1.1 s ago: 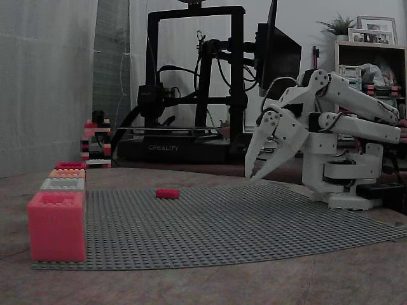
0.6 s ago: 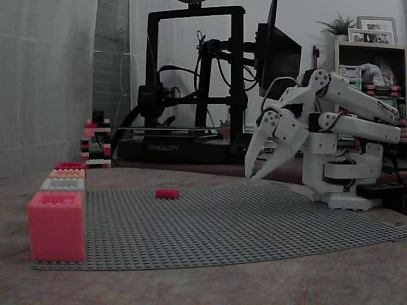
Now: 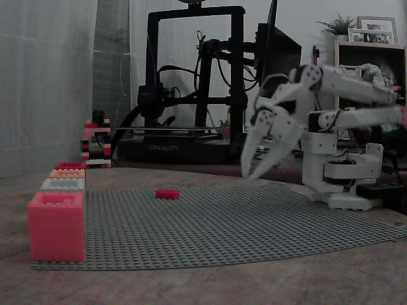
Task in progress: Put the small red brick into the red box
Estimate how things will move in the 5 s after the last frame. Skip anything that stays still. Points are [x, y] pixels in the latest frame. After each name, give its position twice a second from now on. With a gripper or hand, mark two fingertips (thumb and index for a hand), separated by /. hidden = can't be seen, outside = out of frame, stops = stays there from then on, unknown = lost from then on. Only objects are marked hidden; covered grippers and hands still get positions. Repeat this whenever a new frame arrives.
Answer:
small red brick: [167, 194] [167, 194] [167, 194] [167, 194] [169, 193] [147, 177] [109, 150] [81, 145] [72, 146] hidden hidden
human hand on the left: outside outside [338, 132]/[333, 134] [337, 134]/[332, 136] [336, 135]/[332, 137] [325, 131]/[321, 133] [307, 125]/[303, 127] [297, 120]/[293, 124] [295, 120]/[291, 124] [311, 122]/[306, 127] [348, 125]/[343, 133]
human hand on the right: [402, 115]/[399, 110] [390, 108]/[386, 102] [378, 100]/[373, 94] [375, 98]/[371, 92] [375, 97]/[370, 91] [372, 97]/[368, 92] [369, 97]/[365, 93] [365, 100]/[361, 97] [363, 102]/[359, 99] [373, 103]/[368, 100] [397, 108]/[392, 104]
gripper: [246, 178]/[246, 178] [207, 163]/[207, 163] [179, 180]/[170, 180] [176, 189]/[165, 190] [175, 195]/[166, 196] [171, 195]/[167, 195] [112, 147]/[107, 143] [79, 149]/[75, 144] [71, 157]/[67, 151] [73, 158]/[68, 152] [140, 143]/[140, 143]

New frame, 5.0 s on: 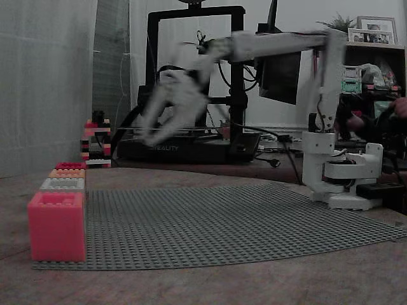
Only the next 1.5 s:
human hand on the left: [348, 125]/[343, 133] [365, 137]/[359, 138] outside outside
human hand on the right: [397, 108]/[392, 104] [401, 128]/[397, 124] stops
gripper: [140, 143]/[140, 143] [235, 181]/[235, 181] [251, 182]/[251, 182] [251, 182]/[251, 182]

